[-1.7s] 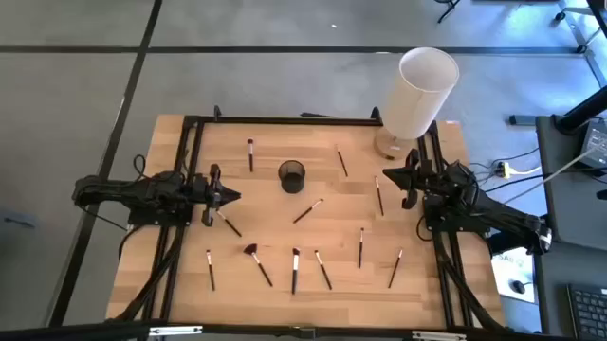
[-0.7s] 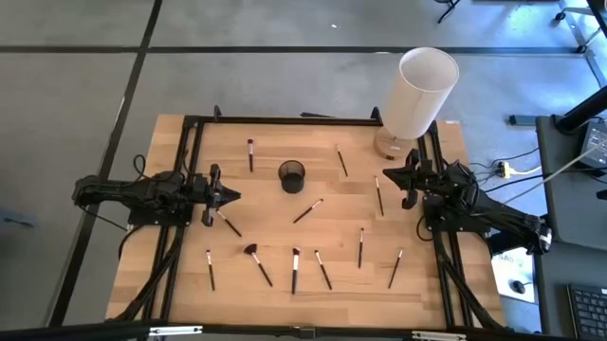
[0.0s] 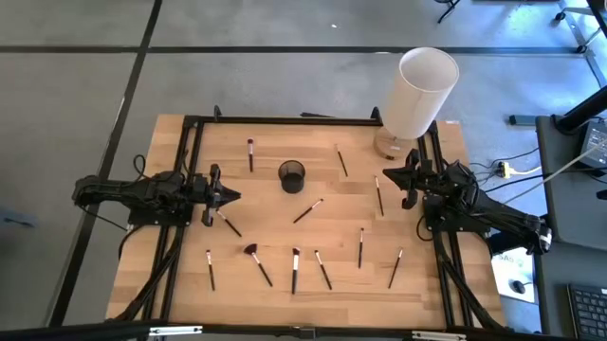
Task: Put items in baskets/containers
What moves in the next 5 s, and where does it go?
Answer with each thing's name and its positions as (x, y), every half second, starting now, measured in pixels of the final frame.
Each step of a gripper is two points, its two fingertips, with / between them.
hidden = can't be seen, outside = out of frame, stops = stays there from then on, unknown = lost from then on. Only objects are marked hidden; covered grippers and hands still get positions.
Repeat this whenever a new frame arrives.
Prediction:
slim makeup brush: (379, 196) (379, 196) (379, 196) (379, 196) (379, 196) (379, 196) (379, 196) (379, 196) (380, 196) (370, 189) (336, 175)
robot's left gripper: (241, 195)/(241, 197) (241, 195)/(241, 197) (241, 194)/(241, 196) (235, 184)/(235, 185) (225, 155)/(225, 156) (233, 159)/(234, 160) (238, 151)/(239, 152) (248, 147)/(249, 148) (252, 151)/(253, 152) (255, 157)/(256, 158) (254, 144)/(255, 145)
robot's right gripper: (381, 173)/(381, 173) (381, 173)/(381, 173) (381, 173)/(381, 173) (381, 173)/(381, 172) (378, 168)/(378, 167) (382, 172)/(383, 171) (374, 172)/(378, 170) (372, 173)/(377, 171) (374, 177)/(378, 175) (369, 177)/(370, 177) (325, 139)/(325, 139)

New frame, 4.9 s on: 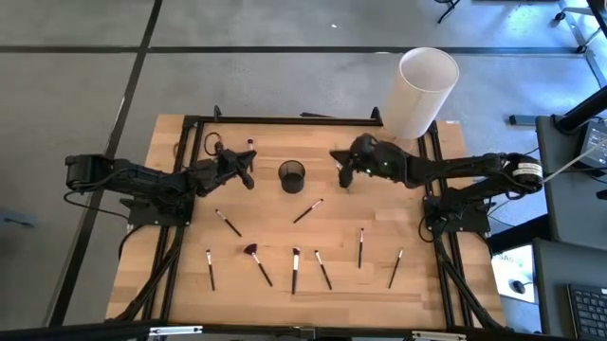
slim makeup brush: (342, 176) (310, 171) (290, 169) stops
slim makeup brush: (341, 161) hidden hidden hidden (341, 161) (341, 161) (341, 161) (340, 160) (338, 156) (310, 153) (292, 165)
robot's left gripper: (256, 151)/(257, 152) (250, 138)/(251, 139) (249, 148)/(250, 149) (241, 143)/(246, 145) (242, 145)/(248, 148) (244, 144)/(250, 147) stops
robot's right gripper: (329, 150)/(329, 150) (290, 131)/(290, 131) (281, 142)/(281, 142) (283, 145)/(288, 139) (320, 119)/(325, 115) (334, 135)/(339, 131) (335, 142)/(340, 139) (335, 145)/(337, 143) (329, 139)/(329, 139) (288, 131)/(288, 131) (287, 148)/(287, 148)

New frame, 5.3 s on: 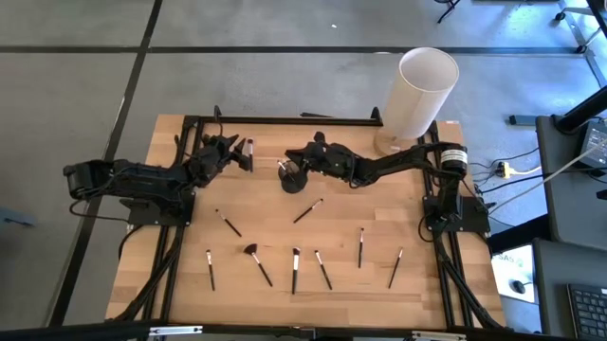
round-headed makeup brush: (250, 155) (250, 155) (250, 155) (250, 154) (250, 151) (251, 141) (271, 135) (297, 148) (297, 160) (292, 168) (290, 173)
robot's left gripper: (240, 136)/(245, 139) (237, 143)/(242, 145) (240, 128)/(247, 130) (247, 136)/(256, 138) (247, 141)/(251, 142) (251, 120)/(252, 120) (269, 120)/(270, 121) (298, 132)/(299, 132) (298, 143)/(299, 143) (288, 144)/(290, 145) (285, 142)/(291, 145)
robot's right gripper: (285, 153)/(286, 151) (305, 146)/(309, 140) (330, 152)/(334, 146) (323, 163)/(327, 158) (316, 166)/(320, 161) (319, 167)/(322, 162) stops

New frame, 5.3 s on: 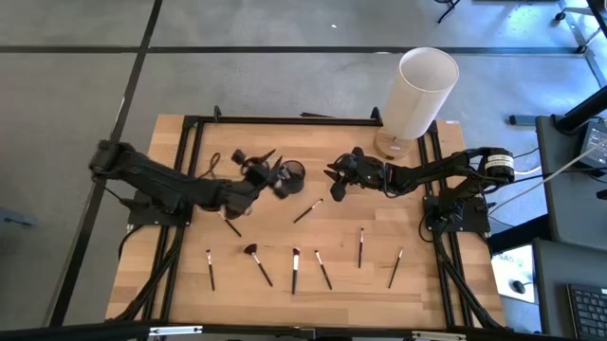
robot's left gripper: (275, 150)/(281, 155) (252, 195)/(254, 199) (231, 202)/(233, 208) (223, 198)/(221, 208) (219, 202)/(216, 210) (218, 205)/(217, 211) (219, 205)/(219, 211) (214, 204)/(213, 211) (214, 208)/(213, 216) (205, 206)/(206, 214) (209, 215)/(209, 223)
robot's right gripper: (324, 171)/(327, 166) (319, 177)/(321, 172) (319, 177)/(321, 171) (321, 180)/(323, 174) (321, 181)/(323, 176) stops

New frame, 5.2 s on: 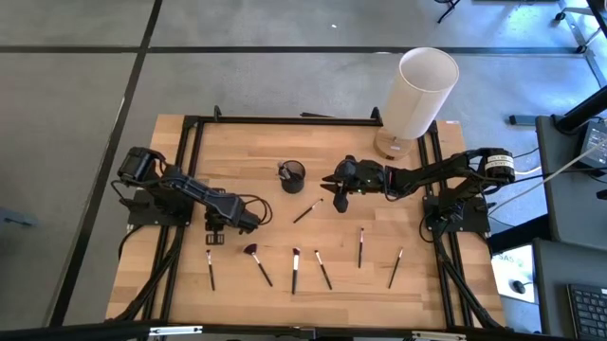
small-tipped makeup brush: hidden hidden (266, 170) (284, 160) hidden hidden hidden (290, 172) stops
small-tipped makeup brush: (308, 210) (308, 210) (308, 210) (308, 210) (308, 210) (308, 210) (308, 210) (307, 211) (309, 205) (319, 176) (321, 152)
robot's left gripper: (212, 216)/(212, 222) (218, 198)/(218, 198) (256, 146)/(256, 146) (269, 137)/(269, 137) (274, 141)/(273, 142) (277, 141)/(272, 144) (266, 160)/(268, 167) (253, 182)/(255, 188) stops
robot's right gripper: (320, 185)/(322, 180) (320, 185)/(322, 180) (320, 185)/(322, 180) (321, 186)/(322, 180) (322, 187)/(323, 181) (323, 193)/(324, 188) (325, 202)/(324, 195) (322, 204)/(321, 198) (323, 198)/(323, 197) (334, 170)/(334, 170) (335, 138)/(335, 138)

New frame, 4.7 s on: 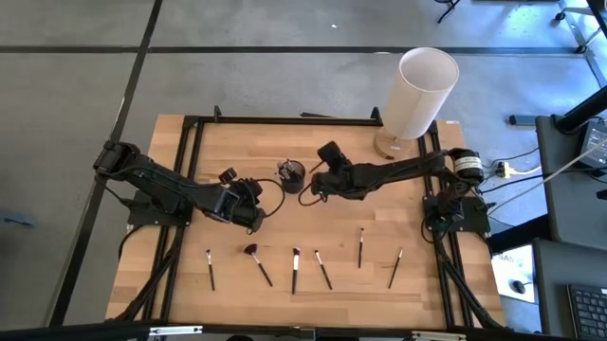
small-tipped makeup brush: (323, 162) (319, 146) hidden hidden hidden hidden hidden hidden (290, 173) stops
fan makeup brush: (258, 263) (258, 263) (258, 263) (258, 263) (258, 263) (258, 263) (258, 263) (258, 263) (258, 263) (263, 242) (272, 207)
robot's left gripper: (253, 184)/(257, 189) (253, 184)/(257, 189) (252, 184)/(257, 189) (247, 184)/(251, 189) (247, 185)/(251, 190) (247, 184)/(251, 188) (246, 187)/(250, 192) (243, 209)/(244, 216) (253, 246)/(250, 252) (247, 250)/(246, 251) (269, 193)/(269, 193)
robot's right gripper: (335, 152)/(335, 152) (330, 134)/(330, 134) (311, 158)/(311, 158) (309, 152)/(309, 152) (300, 145)/(300, 145) (301, 145)/(301, 145) (301, 152)/(296, 150) (322, 173)/(322, 165) (332, 220)/(330, 215) (333, 213)/(332, 207) (345, 187)/(346, 181)

